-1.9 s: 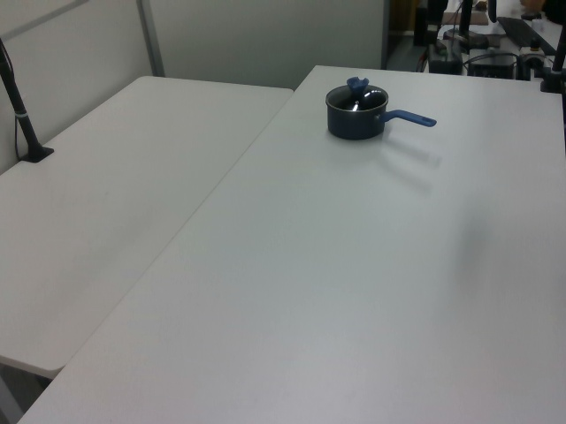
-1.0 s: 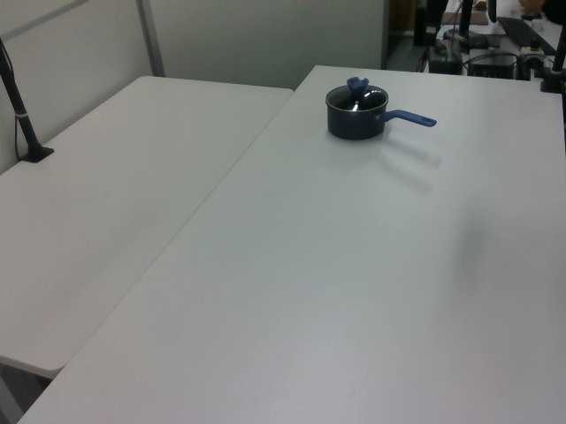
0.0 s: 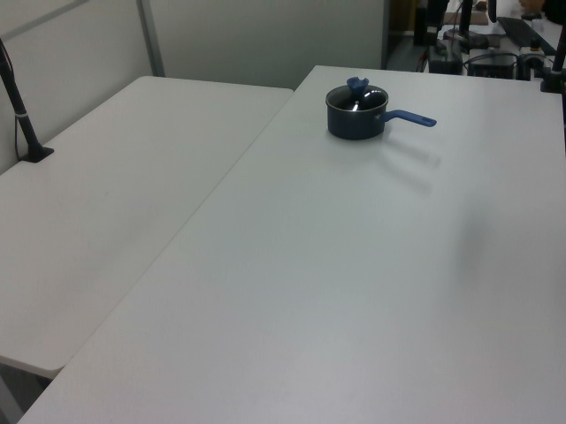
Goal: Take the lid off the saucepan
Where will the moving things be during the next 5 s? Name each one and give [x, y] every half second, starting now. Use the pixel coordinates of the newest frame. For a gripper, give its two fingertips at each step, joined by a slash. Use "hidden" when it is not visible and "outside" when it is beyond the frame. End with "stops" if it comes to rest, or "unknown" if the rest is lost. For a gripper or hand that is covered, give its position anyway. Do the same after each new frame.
gripper: [436, 30]/[430, 44] [432, 22]/[421, 40] [402, 31]/[379, 41] [372, 75]/[347, 81] [368, 84]/[341, 86] [371, 81]/[344, 82] [370, 80]/[349, 82] [368, 81]/[352, 84] [365, 82]/[351, 85] [361, 87]/[358, 87] [360, 86]/[359, 86]

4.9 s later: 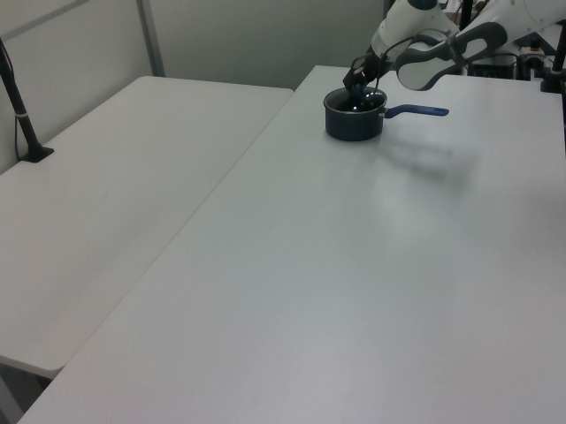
gripper: [361, 87]/[359, 87] [361, 84]/[361, 84] [361, 83]/[361, 83] [358, 83]/[358, 83] [357, 82]/[357, 82] [358, 80]/[358, 80] [358, 81]/[357, 82] [371, 83]/[347, 87] [368, 90]/[339, 89] [367, 96]/[339, 95] [360, 94]/[341, 94]

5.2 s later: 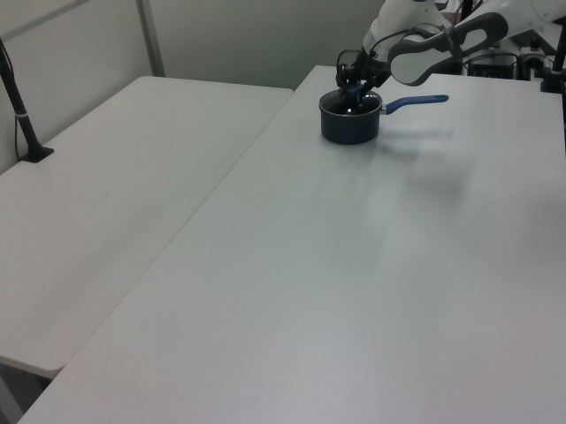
glass lid with blue knob: [351, 101] [348, 97] [348, 97] [348, 97] [348, 97] [348, 97] [350, 96] [351, 96] [350, 97] [350, 95] [348, 84]
gripper: [360, 94]/[341, 94] [358, 93]/[344, 93] [365, 88]/[340, 88] [372, 80]/[342, 72] [370, 83]/[341, 72] [362, 89]/[335, 79] [355, 87]/[338, 81] [357, 87]/[337, 82] [357, 89]/[335, 86] [355, 90]/[337, 87] [353, 71]/[334, 69]

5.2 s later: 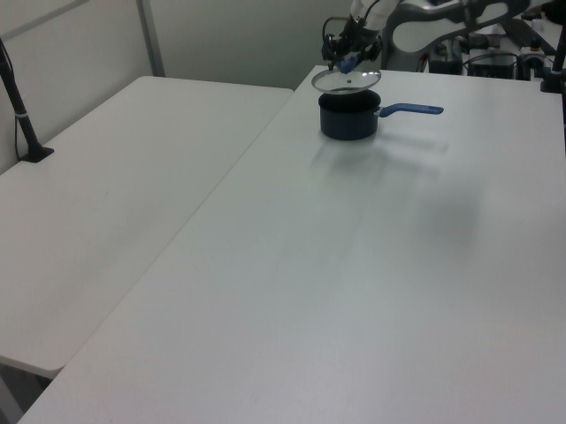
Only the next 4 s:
glass lid with blue knob: [347, 79] [380, 101] [429, 144] [447, 174] [441, 193] [432, 207] stops
gripper: [350, 68]/[330, 68] [380, 90]/[360, 95] [429, 137]/[413, 149] [442, 164]/[428, 178] [435, 189]/[425, 201] [434, 195]/[419, 213] [414, 135]/[386, 153] [407, 60]/[378, 76] [426, 21]/[409, 36]

